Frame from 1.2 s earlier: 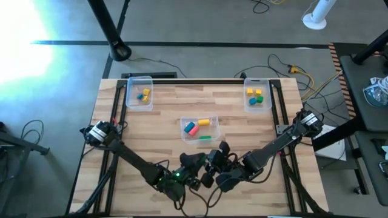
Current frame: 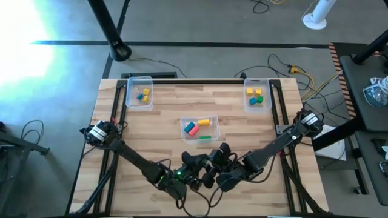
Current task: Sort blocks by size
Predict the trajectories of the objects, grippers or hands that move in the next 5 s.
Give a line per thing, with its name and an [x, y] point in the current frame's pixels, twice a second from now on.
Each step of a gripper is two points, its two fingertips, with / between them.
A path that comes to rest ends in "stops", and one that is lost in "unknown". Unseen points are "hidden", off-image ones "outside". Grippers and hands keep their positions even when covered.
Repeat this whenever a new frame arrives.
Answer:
small green block: hidden [190, 165] [155, 110] hidden hidden hidden hidden hidden [147, 97] stops
left gripper: [206, 154]/[209, 159] [193, 159]/[194, 167] [155, 104]/[159, 111] [151, 87]/[156, 91] [143, 93]/[148, 96] [142, 94]/[148, 98] [140, 92]/[151, 99] [141, 92]/[154, 100] [162, 109]/[165, 119] [157, 113]/[157, 123] [150, 117]/[148, 127]
right gripper: [205, 156]/[200, 165] [212, 168]/[207, 181] [217, 177]/[212, 192] [217, 178]/[213, 192] [219, 176]/[214, 190] [217, 178]/[212, 193] [216, 173]/[211, 187] [207, 147]/[202, 160] [193, 126]/[192, 137] [216, 122]/[216, 128] [244, 124]/[244, 127]

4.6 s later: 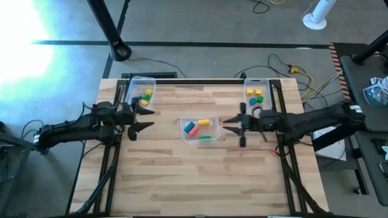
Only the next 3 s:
left gripper: [155, 113]/[155, 124] [149, 117]/[146, 128] [153, 116]/[154, 126] [156, 124]/[156, 129] stops
right gripper: [222, 122]/[222, 127] [249, 124]/[249, 127] [245, 135]/[246, 137] stops

